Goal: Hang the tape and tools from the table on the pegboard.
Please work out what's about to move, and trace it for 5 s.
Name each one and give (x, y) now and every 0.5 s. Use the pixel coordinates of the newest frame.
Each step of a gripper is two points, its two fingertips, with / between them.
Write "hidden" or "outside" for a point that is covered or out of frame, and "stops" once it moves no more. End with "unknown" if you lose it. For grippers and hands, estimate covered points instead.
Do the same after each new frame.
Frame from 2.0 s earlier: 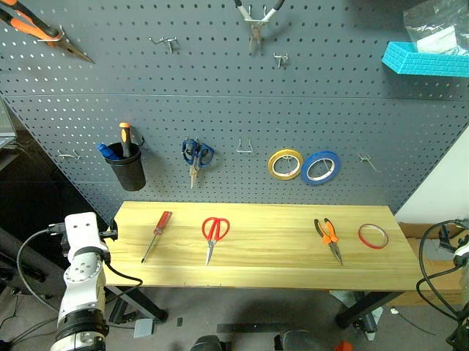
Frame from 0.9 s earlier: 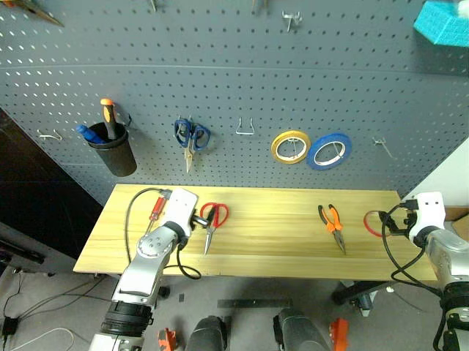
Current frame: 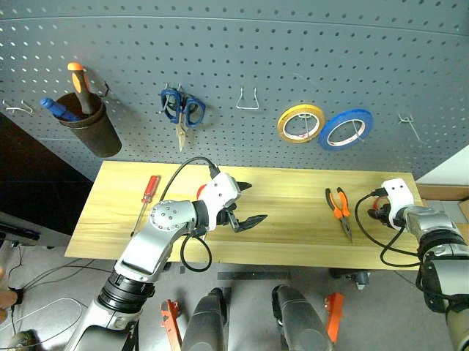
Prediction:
red tape roll: (389, 205) (391, 202) (407, 176) (429, 125) (401, 135) (400, 133) (396, 129) (397, 131) (395, 131) (388, 134) (402, 146)
orange and black pliers: (341, 211) (341, 211) (338, 207) (337, 206) (337, 206) (337, 205) (336, 205) (335, 194) (310, 170) (251, 119) (218, 38)
left gripper: (253, 186)/(267, 215) (265, 185)/(280, 218) (285, 161)/(301, 199) (289, 151)/(308, 189) (286, 150)/(304, 185) (265, 161)/(278, 195) (252, 168)/(262, 201) (246, 165)/(259, 197) (219, 154)/(239, 182) (166, 132)/(194, 154) (154, 142)/(182, 165)
right gripper: (369, 212)/(390, 202) (376, 208)/(386, 204) (383, 190)/(390, 188) (401, 135)/(408, 132) (369, 165)/(400, 158) (341, 188)/(370, 182) (329, 205)/(350, 201) (333, 197)/(340, 196) (307, 176)/(316, 174) (251, 136)/(261, 133) (216, 58)/(229, 55)

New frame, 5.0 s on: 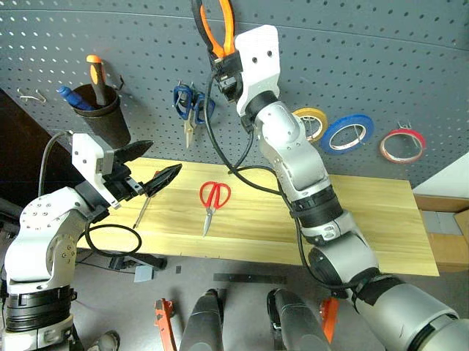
red tape roll: (402, 146) (402, 146) (404, 147) (401, 148) (397, 148) (395, 147) stops
orange and black pliers: (218, 38) (242, 54) (247, 77) (257, 93) (257, 94) (256, 94) stops
red-handled scissors: (213, 203) (213, 203) (214, 203) (215, 203) (214, 204) (213, 204) (210, 200) (204, 190) (191, 167) (180, 130) (189, 128)
left gripper: (154, 142)/(182, 165) (163, 137)/(191, 163) (166, 138)/(194, 164) (168, 139)/(195, 164) (168, 173)/(197, 189) (183, 217)/(209, 222) (198, 211)/(218, 213) (196, 200)/(207, 202) (185, 179)/(191, 181) (172, 142)/(180, 146) (180, 138)/(190, 145)
right gripper: (216, 58)/(229, 55) (239, 73)/(253, 69) (243, 94)/(256, 91) (247, 114)/(282, 107) (241, 162)/(274, 149) (227, 212)/(250, 191) (230, 223)/(251, 197) (240, 224)/(257, 193) (249, 209)/(266, 176) (256, 185)/(276, 153) (250, 164)/(273, 132)

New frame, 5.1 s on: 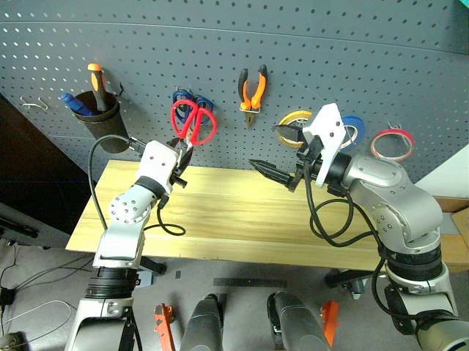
red tape roll: (392, 146) (397, 140) (402, 132) (406, 127) (404, 127) (402, 129) (399, 137) (397, 140) (396, 141) (391, 141) (379, 145)
orange and black pliers: (252, 94) (250, 86) (248, 76) (245, 68) (244, 68) (244, 71) (250, 81) (251, 84) (251, 86) (250, 88) (243, 99)
red-handled scissors: (191, 129) (182, 120) (176, 110) (169, 103) (168, 103) (169, 105) (177, 112) (180, 114) (181, 115) (182, 116) (182, 125)
red-handled screwdriver: hidden hidden hidden (138, 192) (141, 205) (132, 187) (75, 68) (39, 37) (68, 71) (100, 93) hidden
left gripper: (183, 139)/(193, 146) (158, 155)/(183, 164) (137, 176)/(166, 180) (127, 187)/(155, 188) (137, 196)/(154, 197) (133, 178)/(141, 180) (70, 63)/(85, 67) (24, 19)/(48, 20) (27, 31)/(68, 33) (60, 35)/(114, 40) (164, 104)/(203, 124)
right gripper: (248, 160)/(272, 128) (235, 166)/(256, 136) (219, 178)/(238, 150) (210, 183)/(228, 157) (217, 184)/(237, 154) (222, 181)/(243, 147) (217, 163)/(237, 124) (204, 138)/(227, 100) (201, 140)/(223, 101) (208, 145)/(230, 106) (247, 171)/(270, 141)

